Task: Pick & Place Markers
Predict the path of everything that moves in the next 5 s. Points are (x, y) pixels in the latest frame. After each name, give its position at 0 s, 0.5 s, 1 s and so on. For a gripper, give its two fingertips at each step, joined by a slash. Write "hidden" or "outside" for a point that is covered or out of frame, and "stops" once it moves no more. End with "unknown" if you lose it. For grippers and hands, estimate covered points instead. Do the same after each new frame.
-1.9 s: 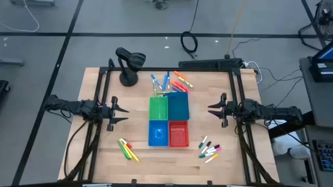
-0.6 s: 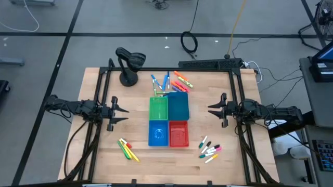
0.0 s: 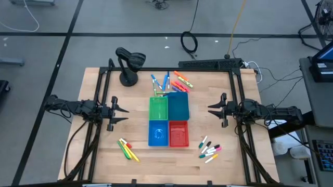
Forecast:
white marker with teal cap: (203, 142) (203, 142) (203, 142) (203, 142) (203, 142) (203, 142) (203, 142) (203, 142) (203, 142) (202, 141) (197, 132)
robot's right gripper: (207, 112)/(207, 109) (207, 112)/(207, 109) (207, 112)/(207, 109) (214, 119)/(212, 115) (221, 142)/(213, 133) (202, 144)/(200, 135) (203, 145)/(201, 136) (206, 143)/(204, 137) (205, 141)/(204, 140) (203, 141)/(203, 141) (197, 144)/(196, 144)

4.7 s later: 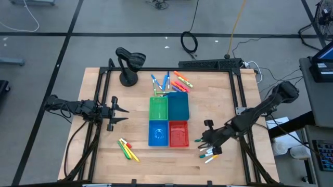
white marker with teal cap: (202, 140) (193, 127) (185, 115) (179, 106) (178, 103) stops
robot's right gripper: (201, 142)/(201, 142) (196, 145)/(196, 144) (184, 132)/(184, 131) (177, 99)/(177, 98) (176, 102)/(177, 101) (175, 103)/(177, 99) (177, 127)/(176, 122) (203, 145)/(201, 139) (208, 147)/(207, 141) (205, 153)/(203, 147) (208, 150)/(206, 144)

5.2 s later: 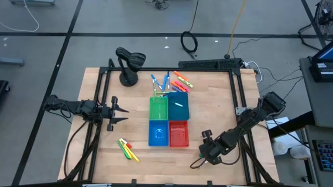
white marker with dark brown cap: hidden hidden hidden (200, 145) (186, 130) (179, 106) (179, 105) (179, 104) (179, 104) (179, 108) (179, 111)
robot's right gripper: (208, 150)/(207, 145) (208, 145)/(208, 144) (206, 145)/(206, 144) (198, 147)/(198, 146) (182, 131)/(182, 130) (175, 106)/(175, 105) (176, 104)/(176, 103) (176, 104)/(176, 103) (176, 104)/(176, 103) (176, 104)/(176, 102) (178, 125)/(177, 121)

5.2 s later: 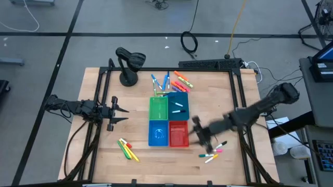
white marker with black cap: (221, 145) (221, 145) (221, 145) (220, 145) (218, 145) (210, 140) (199, 135) (188, 128) (174, 127) (177, 106) (178, 108)
robot's right gripper: (189, 144)/(186, 138) (215, 150)/(214, 142) (222, 146)/(222, 139) (222, 147)/(221, 140) (220, 141)/(220, 140) (210, 134)/(210, 134) (201, 133)/(201, 132) (185, 128)/(185, 127) (171, 125)/(171, 124) (176, 108)/(176, 107) (178, 109)/(178, 107)

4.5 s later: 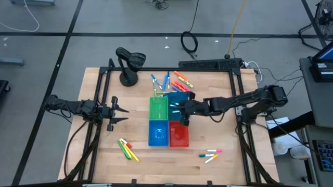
white marker with dark brown cap: (179, 111) (178, 115) (177, 119) stops
robot's right gripper: (176, 108)/(176, 107) (178, 109)/(178, 107) (177, 110)/(178, 107) (189, 150)/(186, 142) (207, 163)/(205, 156) (211, 164)/(209, 158) (214, 162)/(213, 158) (213, 157)/(213, 156) stops

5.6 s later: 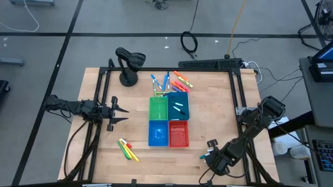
white marker with yellow cap: (210, 157) (200, 160) (184, 144) (179, 125) (178, 109) (178, 107) (179, 106) (179, 114) stops
robot's right gripper: (212, 157)/(212, 156) (201, 163)/(200, 162) (182, 147)/(182, 145) (175, 124)/(175, 123) (177, 109)/(177, 108) (177, 108)/(177, 106) (177, 106)/(178, 105) (177, 106)/(178, 102) (182, 135)/(181, 129) (209, 155)/(208, 149) (214, 154)/(214, 148)

